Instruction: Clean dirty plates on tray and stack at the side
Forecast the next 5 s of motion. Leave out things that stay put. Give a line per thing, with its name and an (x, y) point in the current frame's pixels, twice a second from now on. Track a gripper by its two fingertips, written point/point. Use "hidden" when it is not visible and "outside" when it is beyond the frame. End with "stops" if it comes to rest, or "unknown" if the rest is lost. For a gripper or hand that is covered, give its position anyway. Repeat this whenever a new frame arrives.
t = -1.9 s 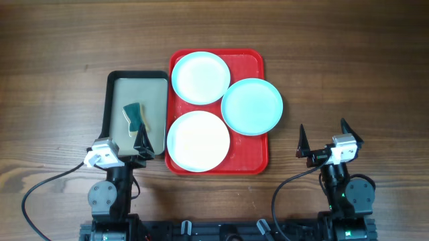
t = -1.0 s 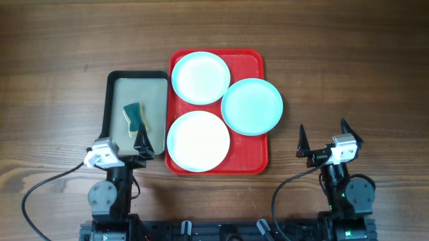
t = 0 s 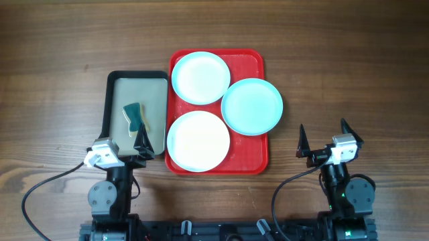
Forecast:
robot's left gripper: (107, 130)/(140, 125) (118, 129)/(149, 127) (110, 106)/(145, 94) (126, 119)/(146, 111) (127, 120)/(147, 112) (127, 120)/(147, 112) (125, 120)/(146, 112) (122, 113)/(142, 106) (124, 120)/(140, 115) (130, 122)/(144, 118) (135, 122)/(140, 120)
robot's right gripper: (303, 125)/(341, 120) (288, 132)/(326, 115) (283, 94)/(314, 92) (241, 117)/(260, 115) (278, 90)/(291, 92) (281, 102)/(285, 102) (281, 105)/(282, 105) (277, 105)/(277, 105) stops

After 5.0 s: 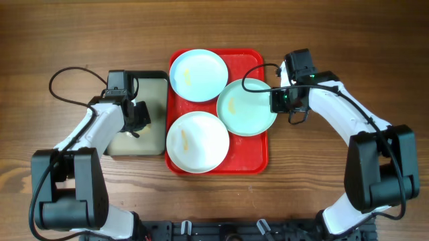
green and yellow sponge: (137, 120) (123, 86) (124, 85) (128, 88) (132, 94) (134, 85) (179, 78) (217, 85) (228, 95) (231, 98) (235, 101)
robot's left gripper: (135, 122)/(140, 120) (123, 91)/(124, 91) (124, 94)/(124, 94) (130, 95)/(130, 95) (136, 103)/(136, 103) (127, 85)/(127, 85) (184, 79)/(184, 79) (230, 90)/(230, 90) (233, 95)/(233, 95) (233, 96)/(233, 96) (240, 102)/(240, 102)

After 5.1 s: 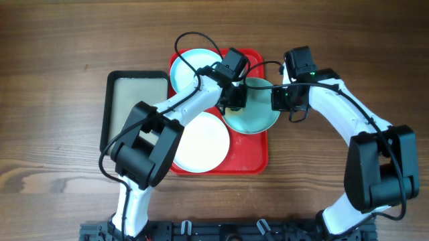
green and yellow sponge: (236, 102) (259, 109) (196, 77) (129, 101) (129, 109) (129, 100) (128, 101) (121, 107) (116, 110) stops
mint green plate: (250, 105) (248, 106) (247, 106) (247, 107) (250, 105) (250, 94) (222, 75) (157, 80) (138, 62) (126, 64) (141, 84)
robot's left gripper: (241, 102)/(241, 102) (268, 112)/(268, 112) (200, 75)/(200, 75) (128, 107)/(128, 107) (128, 102)/(128, 102) (128, 97)/(128, 97) (126, 97)/(126, 97) (117, 104)/(117, 104) stops
robot's right gripper: (278, 104)/(279, 104) (277, 104)/(277, 104) (276, 104)/(276, 104) (276, 103)/(276, 103) (280, 100)/(280, 100) (285, 87)/(285, 87) (253, 65)/(253, 65) (181, 69)/(181, 69) (157, 41)/(157, 41) (138, 42)/(138, 42) (161, 60)/(161, 60)

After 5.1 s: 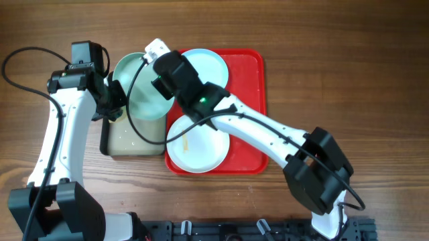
green and yellow sponge: (117, 110) (118, 110) (118, 110) (118, 110) (120, 109) (126, 105) (126, 104) (127, 104) (150, 110) (174, 116) (196, 122)
mint green plate: (143, 86) (216, 72) (302, 71) (297, 86) stops
white plate: (198, 142) (198, 142) (198, 142) (198, 142) (198, 142) (198, 142) (199, 142) (220, 128) (220, 128) (218, 128) (216, 129)
robot's left gripper: (115, 106)/(115, 106) (115, 106)/(115, 106) (115, 106)/(115, 106) (115, 106)/(115, 106) (116, 105)/(116, 105) (125, 101)/(125, 101) (125, 101)/(125, 101) (126, 101)/(126, 101) (126, 101)/(127, 101) (172, 96)/(172, 96) (198, 119)/(198, 119)
robot's right gripper: (161, 63)/(162, 63) (245, 52)/(245, 52) (334, 81)/(335, 81) (321, 92)/(324, 93) (275, 87)/(278, 87) (228, 126)/(236, 123) (226, 134)/(228, 133) (249, 120)/(249, 120) (241, 120)/(253, 119) (242, 122)/(250, 121) (242, 126)/(246, 125)

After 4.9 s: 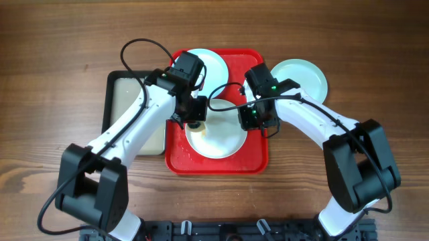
green and yellow sponge: (196, 121) (199, 126) (199, 131) (199, 131) (199, 131) (199, 131) (204, 132) (200, 132) (189, 131) (203, 128) (216, 125)
robot's left gripper: (198, 118)/(198, 118) (202, 125)/(202, 125) (202, 130)/(202, 130) (202, 130)/(202, 130) (202, 130)/(202, 130) (202, 131)/(202, 131) (202, 131)/(203, 131) (216, 132)/(216, 132) (190, 130)/(190, 130) (201, 127)/(201, 127) (225, 136)/(225, 136)

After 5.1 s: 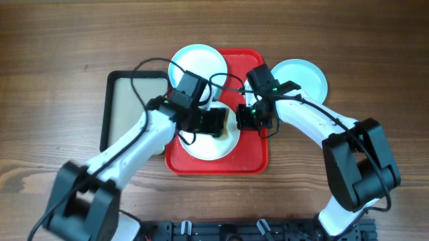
green and yellow sponge: (219, 125) (185, 124) (151, 123) (125, 123) (130, 122) (134, 119) (131, 113) stops
white plate: (209, 131) (209, 131) (209, 131) (209, 131) (210, 130) (204, 120) (162, 75) (142, 43) (144, 46) (162, 52) (217, 41)
robot's left gripper: (222, 126)/(222, 126) (141, 119)/(141, 119) (118, 121)/(118, 121) (119, 120)/(119, 120) (126, 119)/(126, 119) (135, 116)/(135, 116) (129, 111)/(129, 111) stops
robot's right gripper: (238, 127)/(238, 127) (232, 127)/(243, 127) (236, 128)/(240, 128) (238, 128)/(238, 128) (236, 128)/(240, 129) (243, 116)/(243, 116) (193, 66)/(194, 66) (166, 14)/(166, 14) (146, 34)/(146, 34) (179, 33)/(179, 33) (266, 36)/(267, 37)

